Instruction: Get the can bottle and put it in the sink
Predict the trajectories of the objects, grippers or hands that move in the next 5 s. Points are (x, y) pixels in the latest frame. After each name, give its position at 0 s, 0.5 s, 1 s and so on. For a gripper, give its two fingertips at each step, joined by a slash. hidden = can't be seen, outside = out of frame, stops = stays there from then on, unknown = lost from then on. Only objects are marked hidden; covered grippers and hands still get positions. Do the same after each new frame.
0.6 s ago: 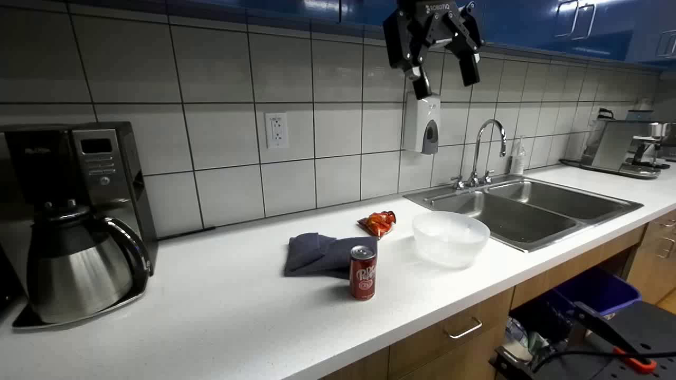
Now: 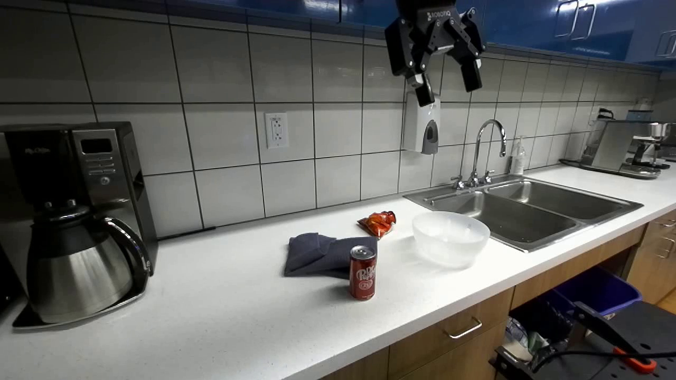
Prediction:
gripper: (470, 90)/(429, 103) (487, 140)/(448, 163) (467, 177)/(429, 200) (438, 200)/(401, 218) (416, 228)/(382, 245) (395, 239)/(362, 254) (382, 241)/(349, 256) (380, 246)/(347, 261) (379, 257)/(347, 273) (382, 259)/(351, 275) (374, 263)/(353, 274)

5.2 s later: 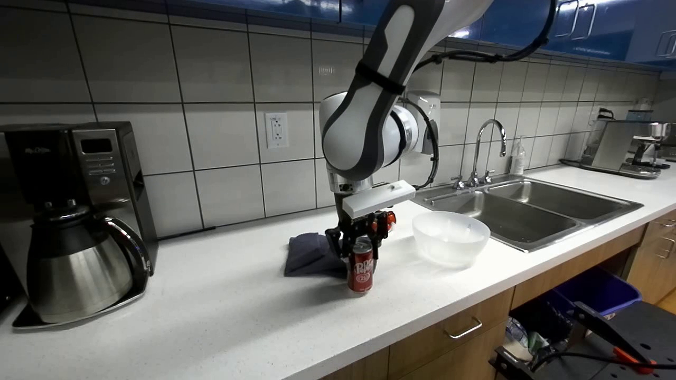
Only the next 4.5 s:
red Dr Pepper can: (360, 266) (378, 229) (412, 220) (448, 212) (484, 204) (467, 213) (452, 224) (446, 231) (446, 236) (446, 239)
gripper: (373, 258)/(352, 269) (390, 223)/(367, 232) (444, 189)/(421, 198) (501, 183)/(478, 192) (498, 198)/(476, 207) (479, 208)/(458, 216) (462, 218)/(443, 225) (456, 227)/(436, 233) (462, 221)/(433, 230) (464, 209)/(433, 217)

